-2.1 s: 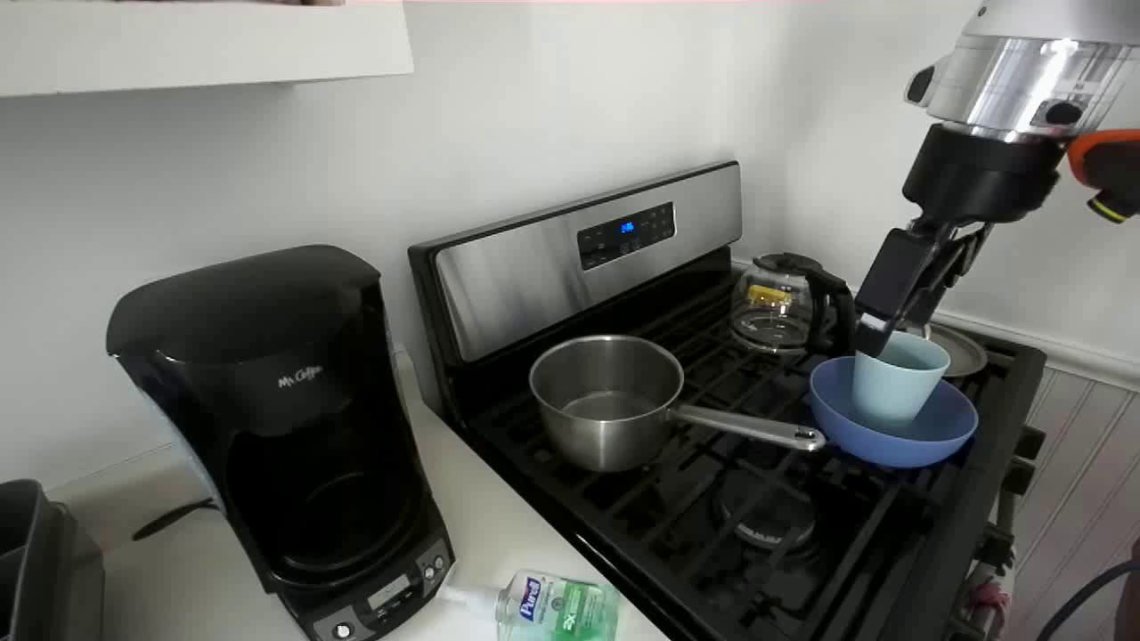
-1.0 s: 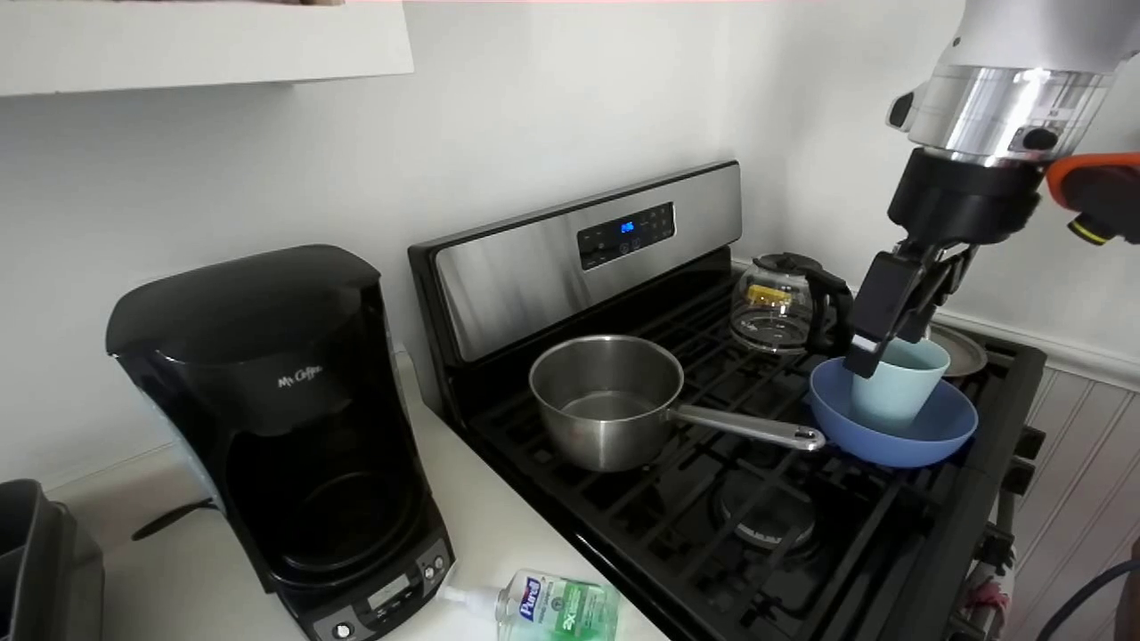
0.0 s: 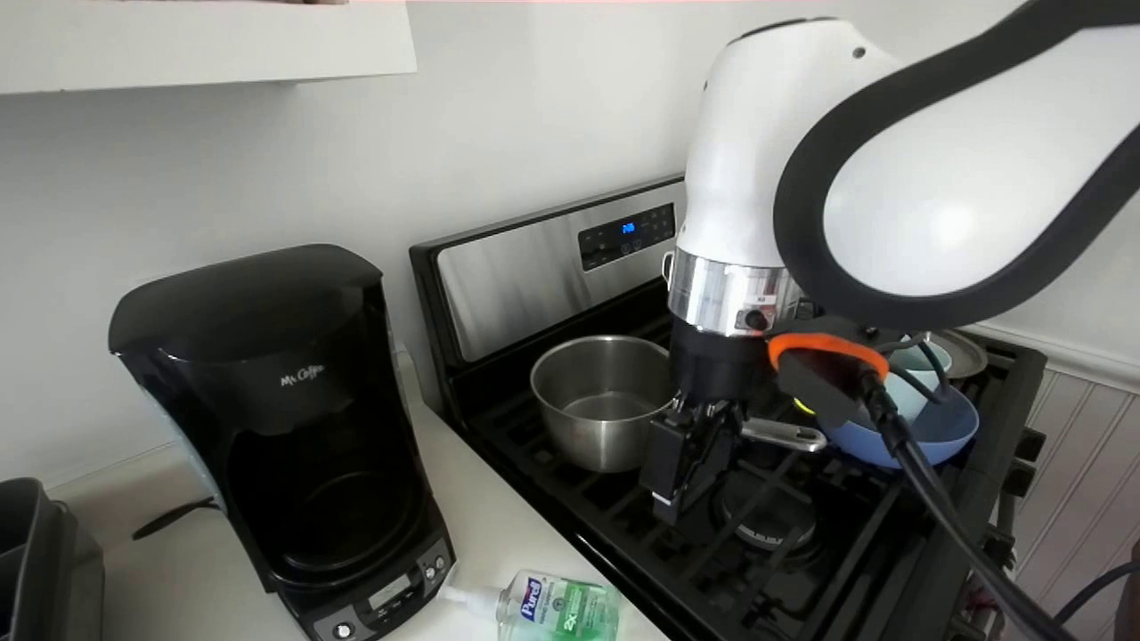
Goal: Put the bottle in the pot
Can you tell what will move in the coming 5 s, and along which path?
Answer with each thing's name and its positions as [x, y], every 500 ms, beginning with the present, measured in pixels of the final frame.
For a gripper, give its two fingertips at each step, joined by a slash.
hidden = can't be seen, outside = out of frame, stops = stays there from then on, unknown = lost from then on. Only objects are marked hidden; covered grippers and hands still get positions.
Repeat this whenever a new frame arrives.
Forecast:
green hand sanitizer bottle: [549, 609] [549, 609] [549, 609] [549, 609] [549, 609] [549, 609] [549, 610] [539, 615] [534, 612] [554, 553] [550, 452]
gripper: [716, 464]/[668, 514] [709, 473]/[665, 527] [623, 505]/[592, 581] [564, 533]/[545, 610] [536, 523]/[516, 602] [509, 552]/[483, 634] [489, 593]/outside [481, 597]/[472, 626] [458, 610]/outside [491, 517]/[478, 542] [494, 374]/[475, 391]

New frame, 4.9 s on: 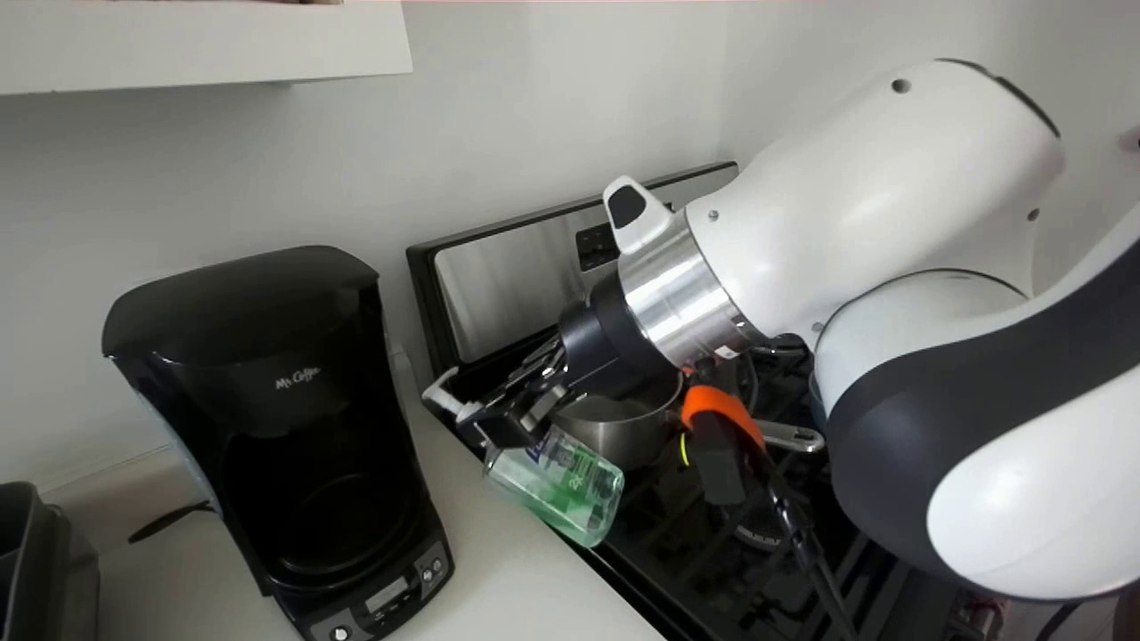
green hand sanitizer bottle: [541, 474] [572, 394] [603, 313] [639, 300] [675, 296] [712, 292] [660, 360] [590, 408] [554, 376] [577, 350] hidden
gripper: [483, 414]/[466, 434] [506, 352]/[487, 367] [562, 268]/[543, 276] [665, 200]/[645, 205] [694, 211]/[672, 219] [690, 225]/[669, 238] [651, 295]/[634, 312] [568, 361]/[553, 379] [516, 308]/[496, 324] [563, 264]/[545, 276] [563, 317]/[542, 332]

